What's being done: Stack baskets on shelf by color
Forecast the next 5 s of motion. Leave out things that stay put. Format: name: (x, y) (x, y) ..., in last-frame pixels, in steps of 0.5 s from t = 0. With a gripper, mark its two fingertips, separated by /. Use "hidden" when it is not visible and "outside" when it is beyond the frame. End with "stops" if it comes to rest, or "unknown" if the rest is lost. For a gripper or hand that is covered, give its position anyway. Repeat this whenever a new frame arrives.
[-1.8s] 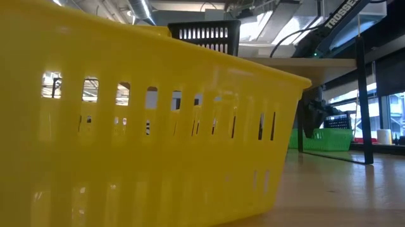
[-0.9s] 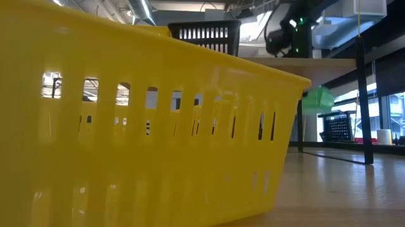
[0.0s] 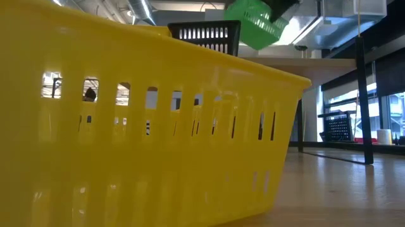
green plastic basket: (257, 22) (264, 9) (291, 23) (284, 37) (281, 42) (275, 45) stops
left gripper: outside outside outside outside outside outside outside (124, 17)/(132, 18) (111, 46)/(126, 46) (104, 71)/(121, 71) (104, 101)/(121, 101)
right gripper: (269, 22)/(273, 23) (287, 1)/(291, 2) outside (311, 38)/(316, 39) (307, 46)/(313, 47) (296, 47)/(309, 52) (305, 32)/(315, 35) (300, 17)/(309, 18) outside outside outside

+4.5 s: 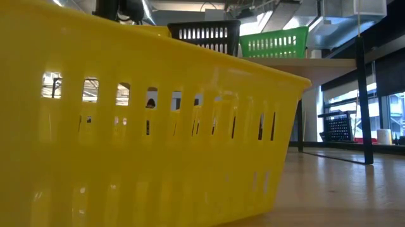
yellow plastic basket: (108, 134) (108, 134) (108, 134) (108, 134) (108, 133) (108, 134) (108, 134) (108, 131) (108, 112) (113, 83) (140, 37)
left gripper: (104, 71)/(121, 71) (104, 101)/(121, 101) (101, 123)/(117, 123) (104, 129)/(114, 129) (106, 128)/(114, 128) (106, 125)/(117, 125) (105, 126)/(116, 126) (108, 125)/(113, 125) (108, 105)/(112, 105) (111, 75)/(115, 75) (130, 36)/(134, 36)

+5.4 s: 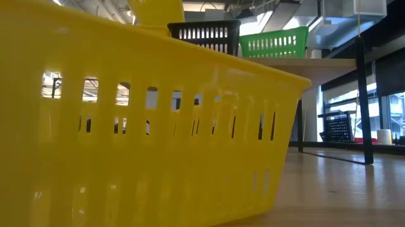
yellow plastic basket: (156, 9) (145, 8) (142, 7) (142, 9) (142, 10) (142, 10) (142, 13) (138, 29) (135, 38) stops

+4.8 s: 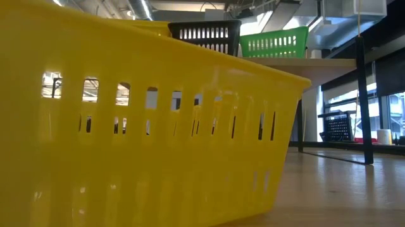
left gripper: outside outside outside outside outside outside (111, 3)/(116, 4) (115, 10)/(119, 10) (120, 18)/(124, 17) (124, 19)/(128, 18) (124, 19)/(128, 18)
right gripper: outside outside outside outside outside outside (265, 13)/(271, 13) (254, 39)/(262, 39) (240, 80)/(251, 80) (234, 111)/(247, 111) (233, 119)/(247, 119)

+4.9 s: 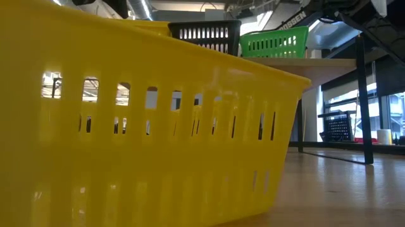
right gripper: (233, 119)/(247, 119) (233, 121)/(247, 121) (233, 121)/(247, 121) (234, 122)/(247, 122) (238, 127)/(250, 127) (235, 125)/(248, 125) (233, 125)/(246, 125) (232, 126)/(244, 126) (231, 127)/(242, 127) (230, 130)/(238, 130) (231, 130)/(235, 130)

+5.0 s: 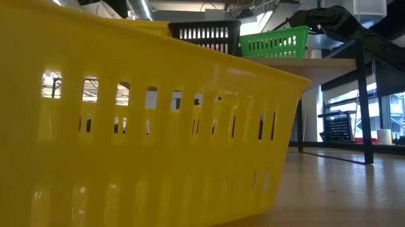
black plastic basket: hidden hidden hidden (256, 50) (244, 25) (242, 8) (222, 13) (222, 15) (220, 22) (215, 30) (210, 37)
right gripper: (231, 130)/(235, 130) (228, 106)/(232, 106) (241, 73)/(246, 73) (245, 43)/(249, 43) (226, 18)/(230, 17) (220, 2)/(225, 2) (204, 6)/(209, 6) (203, 9)/(208, 9) stops

